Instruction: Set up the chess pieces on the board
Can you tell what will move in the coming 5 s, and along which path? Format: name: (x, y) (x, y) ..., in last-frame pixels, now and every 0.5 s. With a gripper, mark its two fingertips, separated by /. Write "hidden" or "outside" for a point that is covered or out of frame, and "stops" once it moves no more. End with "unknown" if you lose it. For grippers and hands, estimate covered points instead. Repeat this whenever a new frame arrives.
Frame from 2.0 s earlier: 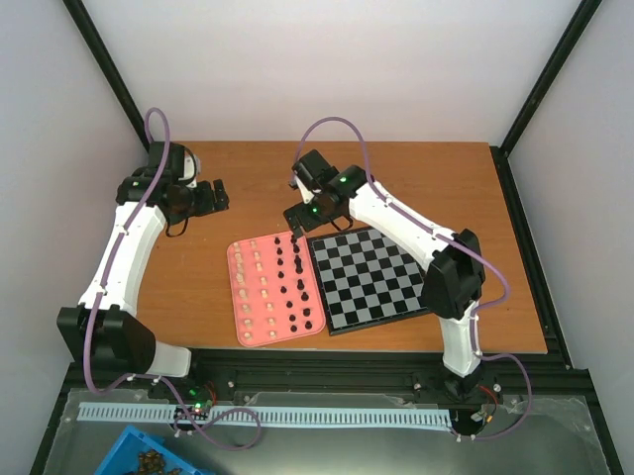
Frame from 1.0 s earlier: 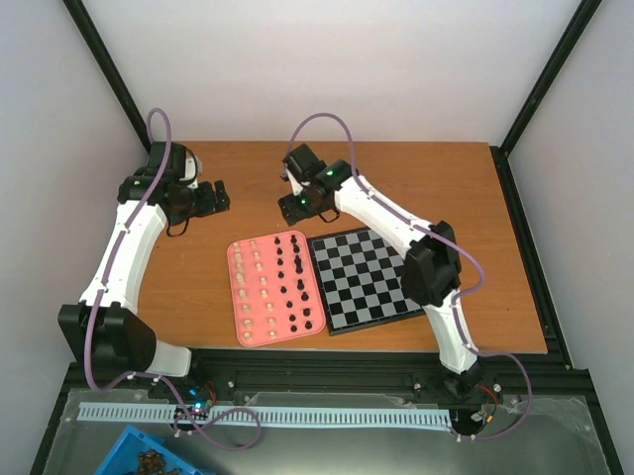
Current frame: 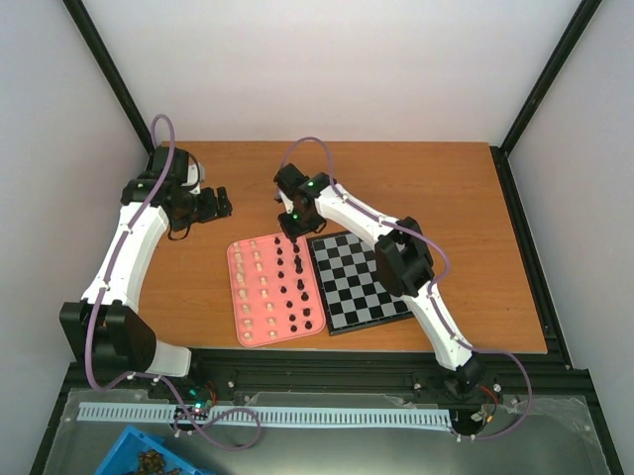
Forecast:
black chess rook: (293, 238) (293, 238) (293, 238) (293, 238) (293, 238) hidden hidden (396, 229) stops
robot's right gripper: (287, 237)/(298, 232) (288, 241)/(298, 237) (288, 239)/(295, 236) (290, 239)/(293, 237) (290, 235)/(293, 234) (338, 208)/(341, 208) (390, 213)/(393, 213) (397, 228)/(400, 228) (397, 225)/(400, 225) (395, 226)/(399, 226) (387, 229)/(407, 228)

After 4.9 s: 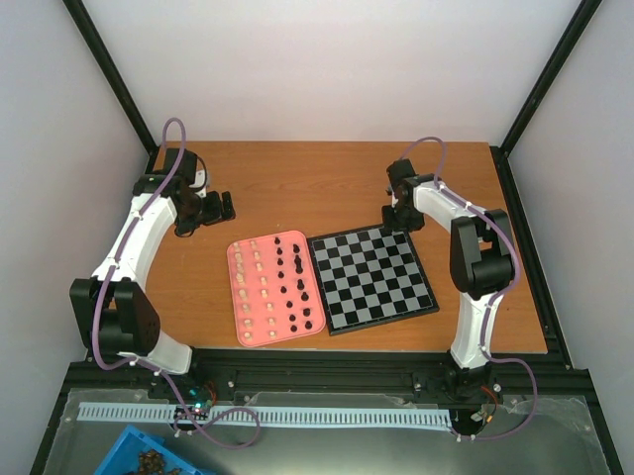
robot's right gripper: (388, 230)/(405, 228) (359, 202)/(380, 198) (296, 241)/(314, 234) (281, 248)/(296, 241) (286, 248)/(301, 242) (290, 251)/(301, 246) (291, 249)/(298, 246) (294, 246)/(296, 245) (366, 212)/(368, 212) (397, 232)/(399, 231) (402, 233)/(404, 233)

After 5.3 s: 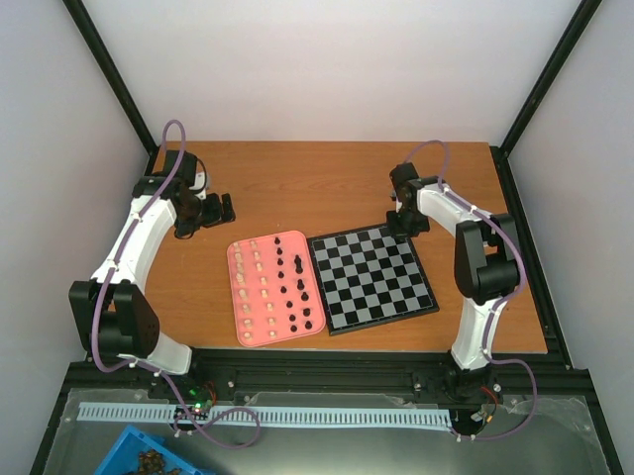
robot's right gripper: (401, 236)/(403, 235) (400, 235)/(403, 235) (392, 235)/(408, 234) (310, 235)/(328, 226) (291, 261)/(308, 252) (289, 261)/(302, 254) (293, 259)/(300, 255) (292, 250)/(294, 249) (363, 215)/(365, 214) (404, 239)/(406, 239) (404, 240)/(406, 240)

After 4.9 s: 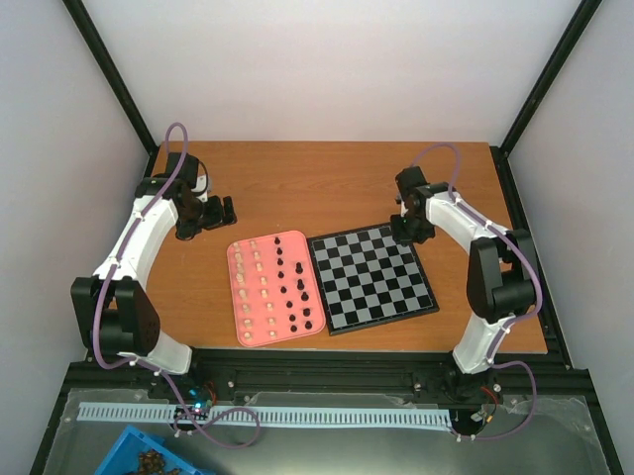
tall black chess piece: (299, 267) (299, 267) (299, 267) (299, 267) (299, 267) (299, 267) hidden hidden hidden (408, 254) (408, 255)
robot's right gripper: (404, 239)/(406, 239) (403, 243)/(406, 243) (397, 247)/(414, 245) (354, 229)/(374, 224) (290, 268)/(307, 258) (291, 274)/(304, 266) (296, 269)/(299, 268) (316, 236)/(319, 235) (405, 245)/(408, 245) (407, 253)/(410, 253) (408, 254)/(411, 255)

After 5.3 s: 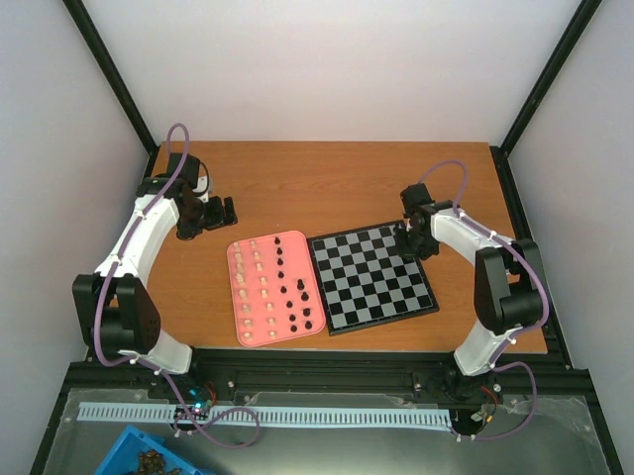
robot's right gripper: (408, 253)/(411, 254) (408, 252)/(411, 252) (407, 253)/(411, 253) (400, 260)/(420, 260) (350, 232)/(372, 226) (295, 272)/(312, 261) (293, 289)/(307, 279) (299, 288)/(304, 284) (305, 271)/(308, 269) (384, 263)/(387, 263) (414, 268)/(417, 268)

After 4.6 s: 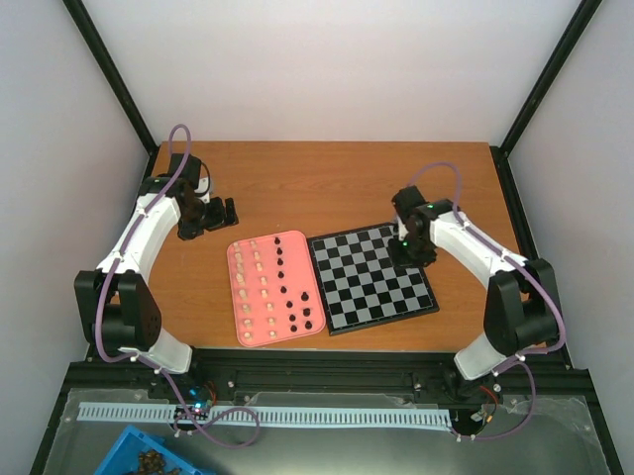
robot's right gripper: (400, 266)/(403, 266) (414, 266)/(417, 266) (413, 266)/(416, 266) (412, 266)/(415, 266) (410, 267)/(417, 267) (407, 269)/(418, 269) (405, 250)/(423, 250) (312, 257)/(328, 248) (295, 286)/(310, 276) (300, 299)/(311, 291) (305, 298)/(307, 296)

